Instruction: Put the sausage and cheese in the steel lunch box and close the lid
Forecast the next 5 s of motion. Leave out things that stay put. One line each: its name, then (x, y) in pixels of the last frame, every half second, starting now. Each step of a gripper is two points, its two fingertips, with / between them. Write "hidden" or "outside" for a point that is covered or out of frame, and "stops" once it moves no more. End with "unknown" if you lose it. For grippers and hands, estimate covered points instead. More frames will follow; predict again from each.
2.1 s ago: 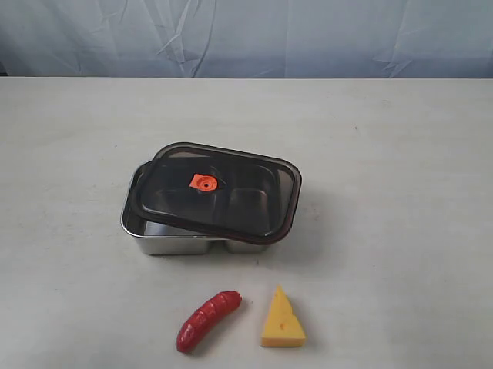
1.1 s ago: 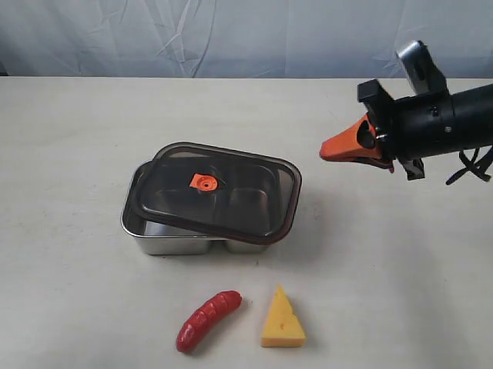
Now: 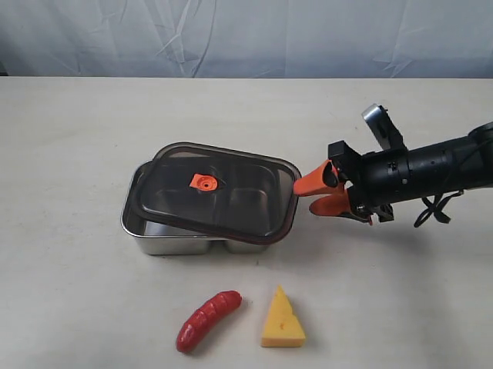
dark translucent lid with orange valve: (216, 192) (216, 192) (212, 194) (221, 157) (229, 120) (355, 149) (458, 221) (434, 248) stops
robot's right gripper: (294, 189)/(313, 208) (280, 188)/(298, 207) (285, 193)/(288, 197) (280, 183)/(282, 187) (288, 121)/(291, 123) (432, 124)/(436, 118) (432, 218)/(434, 213) (387, 303)/(411, 268) (283, 284)/(321, 270) (267, 311)/(309, 298) (261, 305)/(299, 297)

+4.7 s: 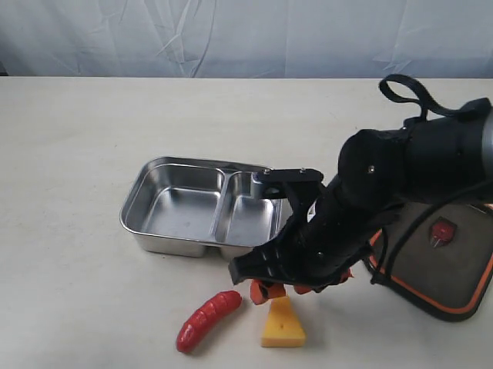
yellow cheese wedge: (283, 322) (285, 320) (286, 287) (248, 193) (257, 198) (253, 205) (250, 217) (244, 221) stops
red sausage: (206, 319) (206, 319) (206, 319) (206, 319) (206, 319) (206, 319) (206, 319) (206, 319) (206, 319) (208, 320) (218, 331)
robot's right gripper: (256, 299)/(297, 289) (264, 312)/(298, 306) (258, 261)/(279, 255) (216, 176)/(235, 169) (236, 183)/(254, 177) (232, 189)/(249, 184) (236, 199)/(253, 194) (230, 210)/(273, 199) (157, 281)/(214, 264) (170, 287)/(225, 285) (205, 305)/(228, 302)

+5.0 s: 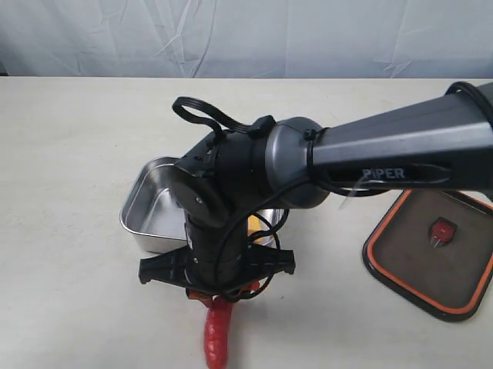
dark translucent lid with orange valve: (434, 248) (434, 248) (434, 248) (434, 248) (434, 248) (434, 248) (434, 248) (433, 248) (430, 243) (425, 212) (373, 176)
red sausage: (218, 331) (235, 337) (250, 336) (221, 255) (191, 183) (199, 211) (207, 209) stops
robot's right gripper: (205, 305)/(228, 302) (203, 305)/(224, 300) (236, 344)/(264, 331) (183, 211)/(210, 199) (173, 191)/(194, 179) (162, 205)/(199, 187) (338, 220)/(375, 199) (353, 255)/(387, 242) (359, 263)/(369, 258) (355, 239)/(366, 235) (303, 217)/(317, 210)

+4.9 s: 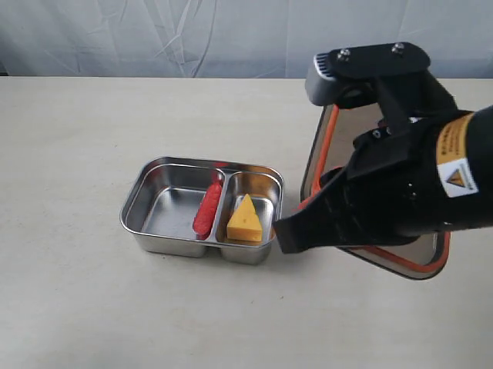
dark translucent lid with orange valve: (379, 181) (339, 168) (297, 158) (237, 141) (153, 112) (124, 88) (130, 94) (134, 115) (91, 95) (68, 110) (67, 136)
robot's left gripper: outside outside outside outside outside (36, 203)/(50, 256) (28, 190)/(42, 244) (30, 197)/(40, 215) (5, 169)/(18, 187) outside outside
robot's right gripper: (308, 212)/(322, 206) (275, 279)/(289, 267) (235, 309)/(251, 289) (189, 271)/(208, 252) (49, 193)/(58, 191) outside outside outside (0, 279)/(18, 273) (152, 263)/(221, 240) (199, 131)/(216, 142)

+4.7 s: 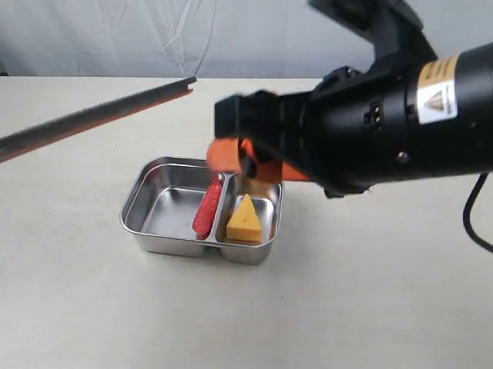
dark translucent lid with orange valve: (68, 128) (66, 142) (73, 150) (83, 155) (86, 169) (103, 181) (170, 128) (166, 119) (191, 154) (206, 175) (205, 178)
robot's left gripper: outside outside outside outside outside outside/(0, 260) outside outside outside outside/(0, 215) outside/(1, 218)
robot's right gripper: (212, 159)/(272, 168) (171, 135)/(171, 135) (167, 126)/(188, 141) (135, 103)/(179, 161) (170, 118)/(187, 138) (183, 109)/(201, 126) (268, 57)/(277, 67) (238, 97)/(243, 108) (265, 139)/(269, 149) (243, 169)/(247, 178) (252, 170)/(257, 179)

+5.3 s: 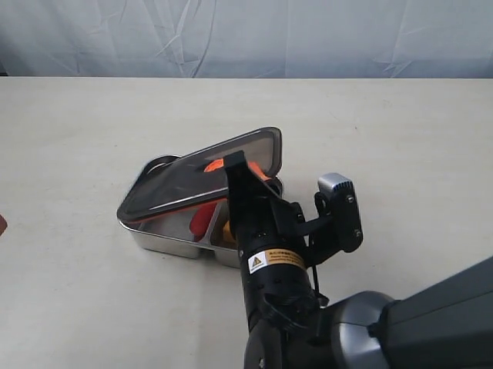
dark translucent lid with orange valve: (203, 177) (198, 167) (199, 167) (205, 176) (206, 179) (208, 182) (211, 186) (215, 192) (221, 198) stops
robot's right gripper: (247, 167)/(251, 176) (235, 153)/(240, 162) (244, 160)/(250, 168) (245, 165)/(252, 173) (252, 179)/(258, 188) (251, 182)/(259, 191) (255, 192)/(265, 203) (262, 203)/(276, 216) (268, 209)/(287, 224) stops

